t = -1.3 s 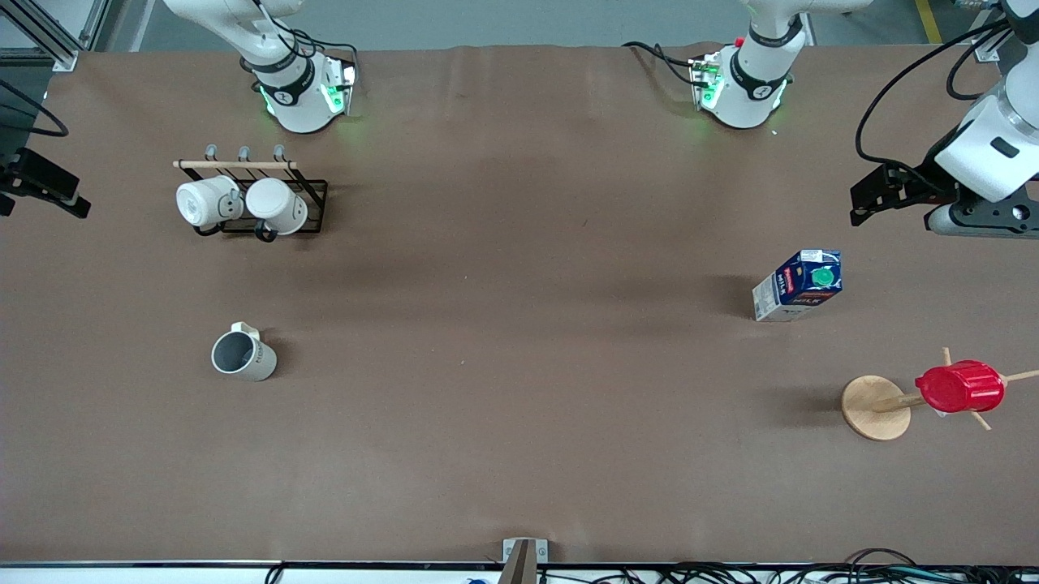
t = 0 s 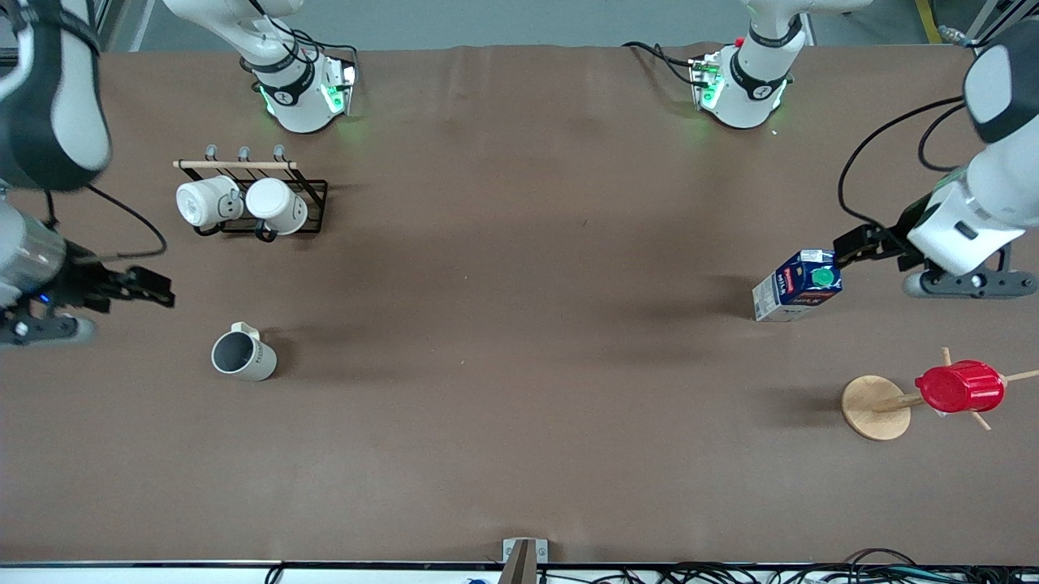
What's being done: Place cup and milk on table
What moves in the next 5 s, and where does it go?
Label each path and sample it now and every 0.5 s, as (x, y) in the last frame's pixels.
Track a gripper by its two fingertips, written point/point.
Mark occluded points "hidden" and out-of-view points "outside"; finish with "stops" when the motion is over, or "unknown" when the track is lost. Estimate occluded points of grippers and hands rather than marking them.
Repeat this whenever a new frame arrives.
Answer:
grey mug: (244, 352) (244, 352) (244, 352) (247, 352) (256, 351) (298, 343) (377, 326) (447, 313) (516, 299) stops
blue and white milk carton: (797, 286) (797, 286) (797, 286) (797, 286) (797, 286) (797, 286) (784, 288) (747, 296) (710, 305) (666, 300) (621, 295)
robot's left gripper: (838, 264)/(897, 265) (813, 285)/(866, 284) (809, 286)/(858, 284) (798, 279)/(846, 277) (795, 278)/(843, 276) (793, 283)/(839, 281) (796, 283)/(828, 281) (799, 289)/(828, 289) (715, 282)/(745, 287) (615, 272)/(644, 277) (577, 285)/(604, 289)
robot's right gripper: (104, 301)/(165, 296) (158, 342)/(208, 334) (188, 354)/(235, 346) (206, 354)/(241, 348) (233, 353)/(235, 353) (255, 346)/(257, 346) (376, 310)/(378, 310) (465, 283)/(467, 284) (499, 292)/(500, 293) (501, 289)/(508, 291) (473, 287)/(507, 297)

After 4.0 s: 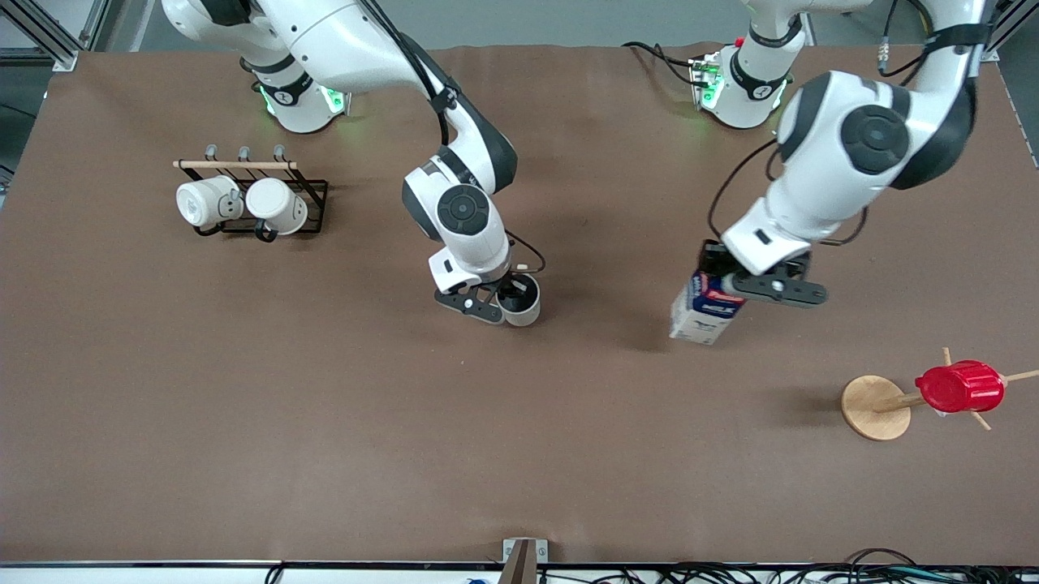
blue and white milk carton: (708, 305) (663, 300) (619, 295) (576, 290) stops
robot's left gripper: (709, 281)/(739, 286) (611, 272)/(640, 277) (576, 285)/(603, 289) (568, 276)/(596, 279) (573, 273)/(600, 276) (567, 272)/(594, 275) (560, 274)/(600, 279) (582, 277)/(636, 279) (673, 274)/(730, 277) (841, 251)/(908, 256) (882, 220)/(951, 226)
robot's right gripper: (499, 292)/(500, 293) (501, 288)/(509, 291) (468, 287)/(504, 298) (319, 287)/(371, 296) (109, 242)/(173, 248) (14, 203)/(84, 204) (24, 201)/(94, 201) (23, 195)/(94, 196) (17, 195)/(87, 197) stops

